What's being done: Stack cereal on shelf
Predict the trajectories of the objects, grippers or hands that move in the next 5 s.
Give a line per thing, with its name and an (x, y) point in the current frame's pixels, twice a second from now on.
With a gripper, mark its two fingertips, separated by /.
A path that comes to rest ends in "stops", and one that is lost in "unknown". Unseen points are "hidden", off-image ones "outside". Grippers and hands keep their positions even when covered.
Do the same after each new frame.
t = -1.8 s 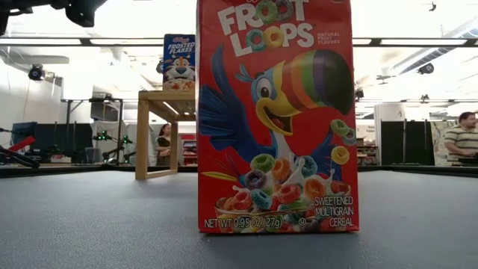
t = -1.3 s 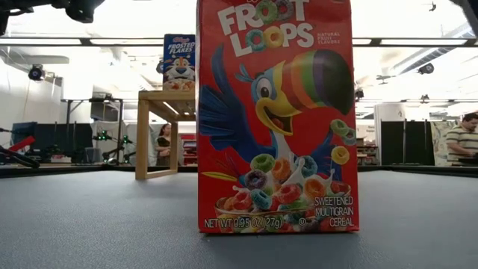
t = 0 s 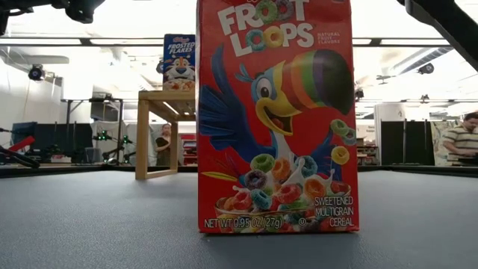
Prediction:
robot's right gripper: (239, 73)/(240, 74) (238, 71)/(238, 71) (238, 73)/(238, 74) (238, 75)/(237, 75) (237, 75)/(237, 75) (237, 74)/(237, 75) (236, 72)/(236, 73) (237, 65)/(238, 66) (237, 59)/(237, 60) (228, 27)/(227, 30) (237, 24)/(234, 29)

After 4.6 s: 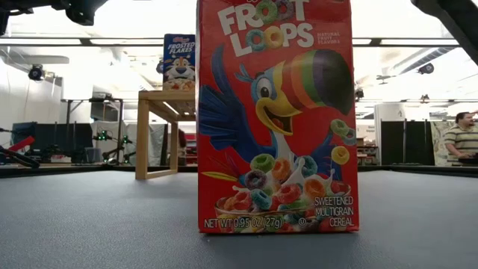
robot's right gripper: (230, 26)/(228, 30) (236, 20)/(234, 26) (249, 17)/(245, 26) (256, 19)/(249, 31) outside/(251, 4) (244, 22)/(246, 28) (235, 50)/(239, 60) (233, 54)/(235, 62) (238, 66)/(238, 71) (236, 58)/(237, 62) (244, 67)/(245, 69)

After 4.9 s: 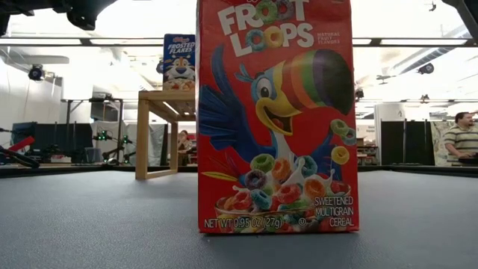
robot's right gripper: (243, 65)/(243, 67) (242, 63)/(242, 66) (242, 69)/(243, 72) (241, 67)/(241, 71) (241, 63)/(242, 67) (244, 46)/(245, 51) (258, 3)/(256, 10) outside outside outside outside

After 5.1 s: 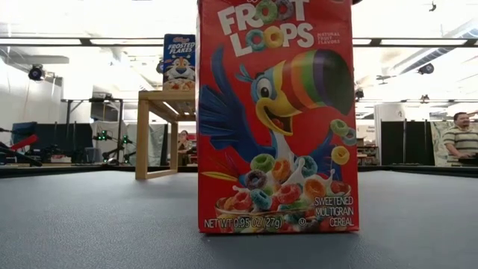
red Froot Loops cereal box: (276, 104) (276, 104) (276, 104) (276, 104) (264, 105) (266, 105) (267, 105) (269, 105) (269, 66) (260, 0) (257, 4)
robot's left gripper: outside outside outside outside outside outside outside outside outside outside (146, 4)/outside
robot's right gripper: outside outside outside outside/(309, 25) outside/(270, 36) (298, 14)/(282, 73) (286, 81)/(272, 127) (281, 94)/(271, 127) (276, 90)/(267, 107) outside outside

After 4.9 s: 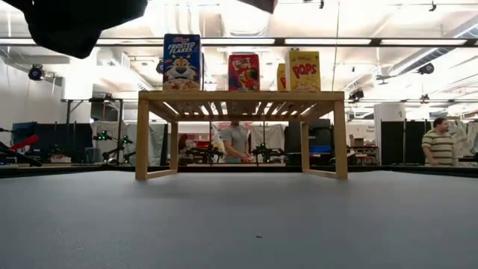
red Froot Loops cereal box: (258, 0) (253, 19) (243, 49) (243, 46) (245, 53) (246, 59) (247, 65) stops
robot's left gripper: (147, 2)/outside outside outside outside outside outside outside outside outside outside outside
robot's right gripper: outside (255, 14)/(253, 21) (244, 47)/(243, 50) (243, 44)/(243, 48) (239, 65)/(238, 68) (245, 63)/(244, 67) (245, 63)/(245, 68) (251, 40)/(251, 48) outside/(286, 6) outside outside

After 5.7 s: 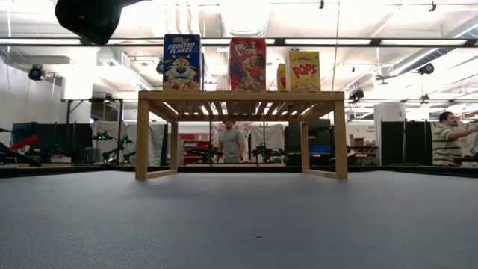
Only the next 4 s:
yellow Corn Pops cereal box: hidden hidden hidden hidden (425, 30) (338, 18) (314, 33) (313, 47) (311, 58)
robot's right gripper: outside outside outside outside outside outside (317, 19)/(314, 20) (310, 31)/(307, 33) (306, 46)/(303, 48)

